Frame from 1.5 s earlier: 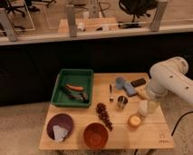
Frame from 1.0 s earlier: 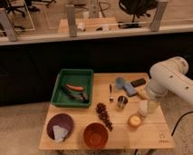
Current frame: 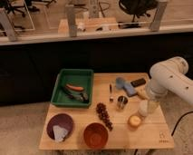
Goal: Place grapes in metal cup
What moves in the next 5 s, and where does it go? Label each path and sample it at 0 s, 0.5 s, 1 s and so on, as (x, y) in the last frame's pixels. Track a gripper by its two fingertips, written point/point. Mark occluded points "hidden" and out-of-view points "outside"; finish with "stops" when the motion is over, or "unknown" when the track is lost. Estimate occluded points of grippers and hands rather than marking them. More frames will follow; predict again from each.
robot's right gripper: (149, 113)/(143, 91) (149, 113)/(143, 91) (142, 110)/(127, 90) (127, 110)/(107, 94) (126, 108)/(105, 94) (122, 94)/(101, 86) (119, 92)/(98, 89) (113, 93)/(92, 95) (110, 93)/(90, 96) (106, 98)/(88, 105) (108, 102)/(90, 109)

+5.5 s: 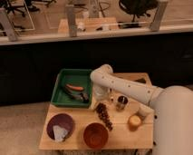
bunch of red grapes: (104, 116) (104, 116) (105, 115) (104, 113) (103, 112) (103, 112) stops
robot's right gripper: (109, 104)/(92, 111) (107, 107)/(95, 112) (105, 107)/(94, 111) (105, 105)/(96, 108) (104, 98)/(101, 98) (110, 92)/(102, 92) (107, 95)/(90, 97) (106, 99)/(90, 102) (107, 101)/(92, 106) (108, 104)/(95, 110) (102, 107)/(99, 109)

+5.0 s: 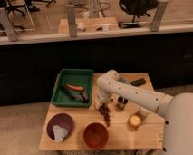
bunch of red grapes: (105, 112) (102, 106) (106, 95) (111, 90) (115, 86) (119, 85) (124, 86) (122, 90) (121, 92) (121, 94) (121, 95)
robot's right gripper: (102, 107)/(99, 109) (102, 101)/(101, 101) (105, 91)/(104, 91) (112, 86)/(112, 86) (115, 80)/(115, 80) (123, 82)/(123, 82) (126, 84)/(125, 83) (124, 87)/(124, 86) (123, 89)/(122, 89) (122, 91)/(122, 90) (123, 93)/(122, 92)

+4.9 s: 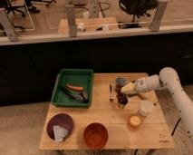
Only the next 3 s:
bunch of red grapes: (121, 95) (122, 96) (123, 96) (123, 97) (125, 98) (129, 99) (131, 100)
metal cup: (122, 103) (122, 103) (122, 103) (122, 103) (123, 103) (125, 101) (124, 99)
robot's right gripper: (123, 92)/(122, 92) (124, 95)/(123, 94) (125, 95)/(124, 95) (128, 97)/(121, 95) (131, 97)/(120, 96) (131, 96)/(120, 95) (132, 93)/(121, 92)

